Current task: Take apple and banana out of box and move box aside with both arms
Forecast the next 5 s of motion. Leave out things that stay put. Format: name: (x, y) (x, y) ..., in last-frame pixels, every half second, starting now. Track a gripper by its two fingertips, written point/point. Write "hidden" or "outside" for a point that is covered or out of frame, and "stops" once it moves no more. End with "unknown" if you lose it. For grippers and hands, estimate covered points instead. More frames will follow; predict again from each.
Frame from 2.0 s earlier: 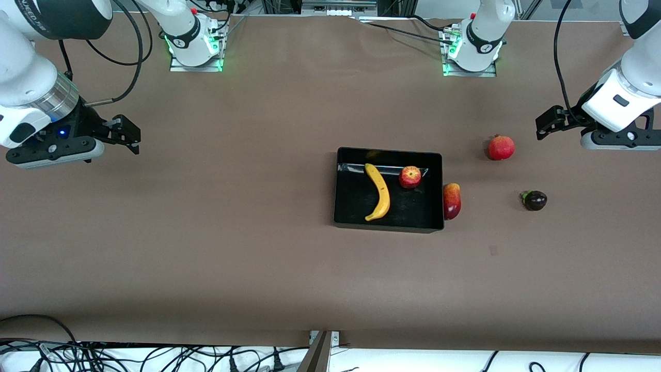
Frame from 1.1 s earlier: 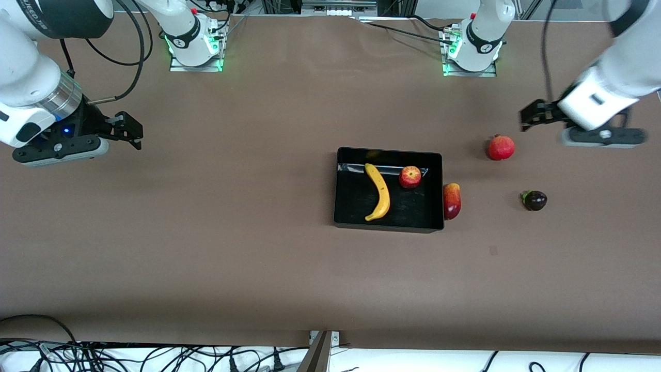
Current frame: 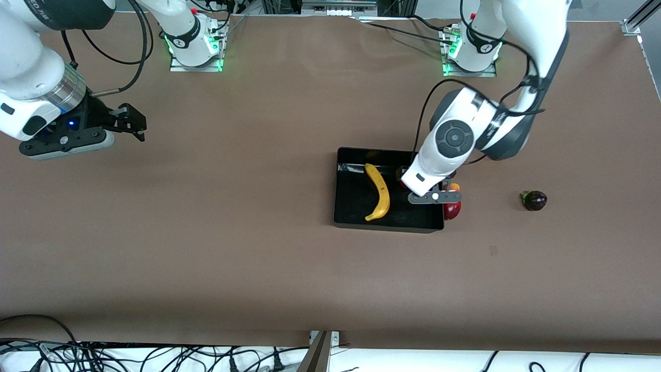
small red-yellow apple: (410, 177) hidden hidden hidden hidden hidden hidden (475, 168) stops
robot's left gripper: (406, 179)/(436, 178) (399, 178)/(427, 177) (401, 178)/(421, 177) (418, 171)/(440, 169) (470, 163)/(494, 163) (466, 169)/(486, 171) (463, 167)/(487, 170) (454, 161)/(485, 166) (380, 167)/(410, 170) (371, 189)/(398, 191) (370, 187)/(395, 189)
robot's right gripper: (98, 147)/(141, 139) (102, 148)/(145, 139) (99, 149)/(141, 136) (103, 134)/(143, 121) (89, 142)/(130, 130) stops

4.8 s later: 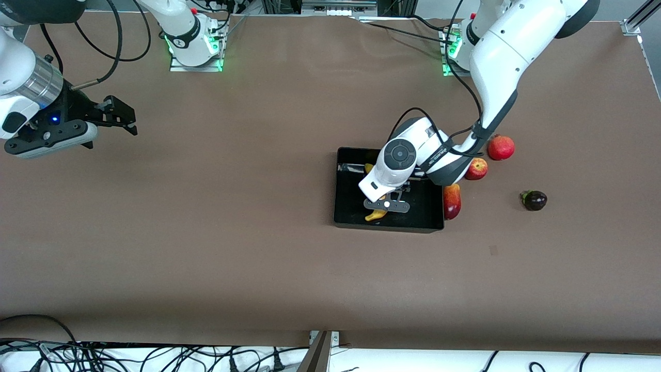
yellow banana: (380, 192) (380, 193) (409, 191) (481, 198) (502, 209) stops
robot's left gripper: (370, 188)/(396, 190) (376, 189)/(391, 191) (399, 189)/(410, 189) (495, 196)/(507, 197) (503, 209)/(513, 211) (507, 210)/(534, 215) (536, 193)/(575, 197) (563, 161)/(607, 162) (570, 145)/(611, 143) stops
robot's right gripper: (93, 145)/(134, 132) (93, 145)/(134, 132) (93, 145)/(134, 133) (90, 149)/(131, 137) (89, 154)/(130, 142) (91, 155)/(132, 143) (91, 155)/(132, 143) (91, 155)/(132, 143) (91, 155)/(132, 143) (91, 155)/(132, 143) (103, 162)/(142, 149)

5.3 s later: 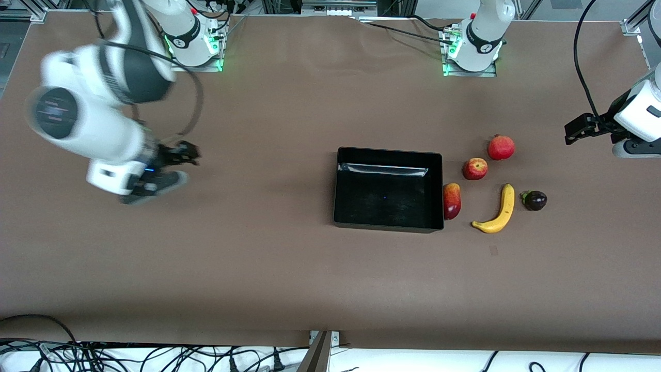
black plastic box: (388, 189) (388, 189) (388, 189) (388, 189) (380, 194) (359, 200) (282, 201) (204, 203) (180, 200) (172, 201) (170, 203)
robot's right gripper: (162, 177)/(196, 163) (263, 173)/(294, 168) (305, 177)/(335, 176) (320, 177)/(348, 178) (329, 182)/(340, 182) (312, 194)/(313, 194) (217, 207)/(219, 207) (145, 207)/(146, 207) (133, 205)/(134, 205) (119, 200)/(120, 200) (126, 204)/(127, 203)

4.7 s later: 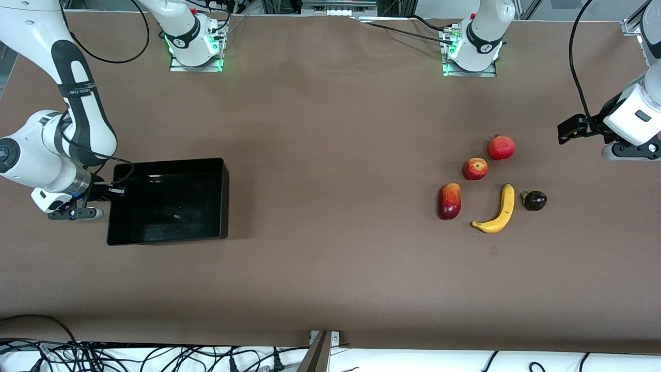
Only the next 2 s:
robot's right gripper: (122, 201)/(123, 201) (126, 204)/(127, 204) (102, 208)/(125, 205) (71, 169)/(108, 162) (62, 119)/(104, 113)

